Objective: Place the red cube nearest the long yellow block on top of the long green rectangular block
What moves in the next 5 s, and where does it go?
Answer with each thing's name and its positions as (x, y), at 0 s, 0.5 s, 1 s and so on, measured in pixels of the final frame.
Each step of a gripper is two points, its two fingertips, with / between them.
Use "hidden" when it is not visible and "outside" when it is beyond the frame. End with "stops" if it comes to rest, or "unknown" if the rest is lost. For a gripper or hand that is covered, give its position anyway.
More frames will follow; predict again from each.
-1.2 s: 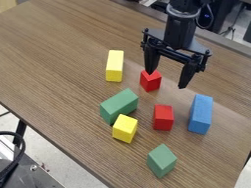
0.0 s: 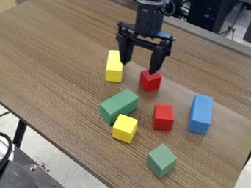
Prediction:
red cube: (151, 80) (151, 80) (151, 80) (149, 81) (147, 83) (142, 65) (139, 71) (128, 89) (125, 96) (127, 92) (128, 85)
long green block: (119, 106) (119, 106) (119, 106) (119, 106) (119, 106) (119, 106) (119, 106) (119, 106) (120, 105) (120, 103) (121, 100)
black robot gripper: (124, 64)/(151, 74) (125, 66)/(152, 76) (129, 67)/(152, 80) (133, 73)/(151, 84) (136, 79)/(151, 88) (132, 66)/(153, 70) (128, 73)/(151, 73) (116, 90)/(141, 90) (113, 97)/(138, 98) (116, 93)/(140, 94) (116, 88)/(140, 88)

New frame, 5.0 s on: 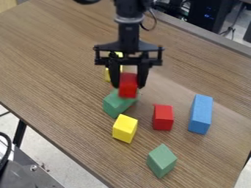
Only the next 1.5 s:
red cube: (128, 85) (124, 78) (124, 80) (125, 84)
black robot gripper: (116, 88)/(140, 88) (112, 81)/(135, 81) (112, 82)/(136, 83) (108, 82)/(139, 83)

